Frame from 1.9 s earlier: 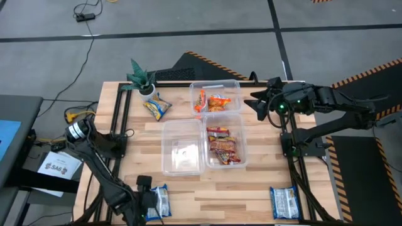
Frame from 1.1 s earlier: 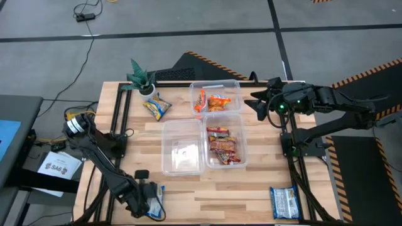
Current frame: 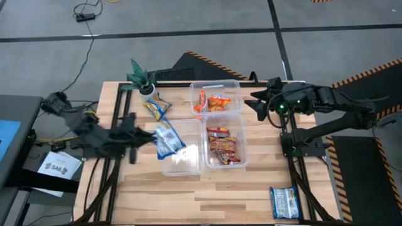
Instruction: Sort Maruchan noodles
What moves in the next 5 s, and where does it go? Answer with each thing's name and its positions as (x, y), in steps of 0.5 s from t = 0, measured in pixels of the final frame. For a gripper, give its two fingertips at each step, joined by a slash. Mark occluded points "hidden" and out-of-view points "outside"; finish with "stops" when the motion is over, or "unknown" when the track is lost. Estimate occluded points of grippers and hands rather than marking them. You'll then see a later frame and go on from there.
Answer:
blue and white noodle packet: (168, 139) (180, 142) (183, 156) stops
blue and yellow noodle packet: (157, 107) (157, 107) (157, 107) (157, 107) (157, 107) (156, 106) (163, 114) (173, 123) (183, 133) (183, 148) (183, 148)
robot's left gripper: (157, 136)/(157, 136) (175, 134)/(175, 134) (164, 112)/(167, 121) (145, 120)/(152, 119) (149, 113)/(155, 109) (151, 116)/(157, 113) (158, 108)/(158, 108) (158, 94)/(158, 94) (180, 130)/(180, 130) (178, 128)/(181, 137) (163, 129)/(161, 140)

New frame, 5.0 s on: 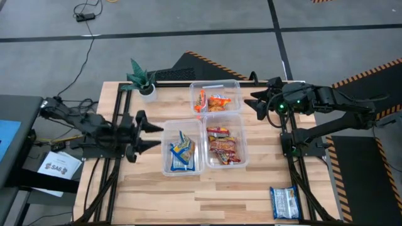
blue and white noodle packet: (285, 203) (285, 203) (285, 203) (285, 203) (285, 203) (285, 203) (285, 205) (286, 207) (286, 210) (282, 210) (267, 211)
robot's left gripper: (163, 129)/(161, 140) (157, 119)/(153, 130) (158, 116)/(153, 127) (158, 111)/(155, 122) (157, 109)/(155, 120) stops
robot's right gripper: (244, 101)/(251, 95) (244, 103)/(250, 96) (244, 112)/(248, 105) (255, 132)/(258, 124) (274, 165)/(280, 157) (282, 196)/(290, 188) (285, 200)/(293, 191) (282, 205)/(290, 196) (285, 200)/(286, 198) (283, 198)/(284, 198) (271, 203)/(271, 203)

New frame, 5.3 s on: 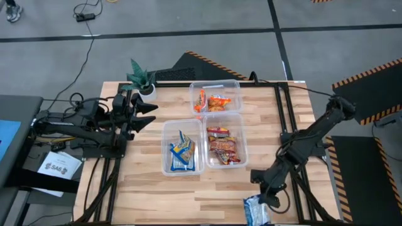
blue and white noodle packet: (257, 212) (224, 198) (205, 164) (198, 159) (190, 153) (182, 148) (183, 151) stops
robot's left gripper: (157, 107)/(155, 116) (157, 104)/(156, 114) (157, 105)/(156, 114) (157, 105)/(156, 114) (157, 105)/(156, 114) (157, 104)/(155, 114) (157, 104)/(155, 114) (158, 105)/(156, 114) (155, 105)/(154, 115) (151, 112)/(149, 121) (140, 115)/(140, 115)
robot's right gripper: (261, 203)/(261, 203) (233, 190)/(233, 190) (216, 155)/(216, 155) (204, 137)/(204, 137) (191, 140)/(191, 140) (187, 143)/(187, 142) (189, 144)/(191, 131) (238, 140)/(240, 127) (250, 134)/(251, 133) (243, 127)/(243, 127) (243, 127)/(243, 127)

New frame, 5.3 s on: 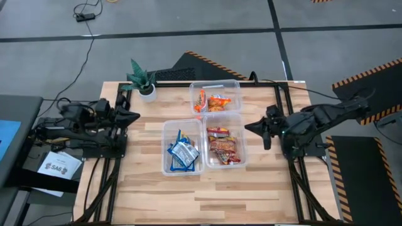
robot's left gripper: (140, 116)/(140, 116) (142, 117)/(142, 117) (149, 122)/(149, 122) (144, 122)/(144, 122) (136, 122)/(136, 122) (140, 128)/(140, 128) (144, 130)/(144, 130) (155, 146)/(155, 146) (156, 147)/(156, 147) (157, 142)/(157, 142) (157, 142)/(157, 142)
robot's right gripper: (245, 127)/(245, 127) (251, 117)/(251, 117) (250, 116)/(250, 116) (250, 117)/(250, 117) (250, 117)/(250, 117) (250, 117)/(250, 117) (250, 118)/(250, 118) (250, 124)/(250, 124) (250, 124)/(250, 124) (252, 125)/(252, 124) (262, 126)/(262, 126)

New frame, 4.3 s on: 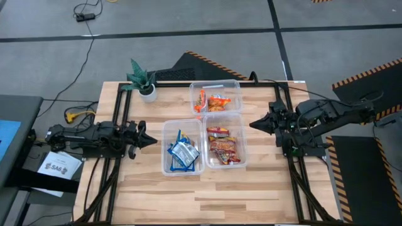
robot's right gripper: (250, 125)/(250, 125) (258, 125)/(258, 125) (262, 130)/(262, 130) (269, 114)/(269, 114) (266, 111)/(266, 110) (266, 114)/(265, 114) (262, 120)/(262, 119) (262, 124)/(262, 124) (258, 128)/(258, 128) (251, 137)/(251, 136) (250, 138)/(250, 137)

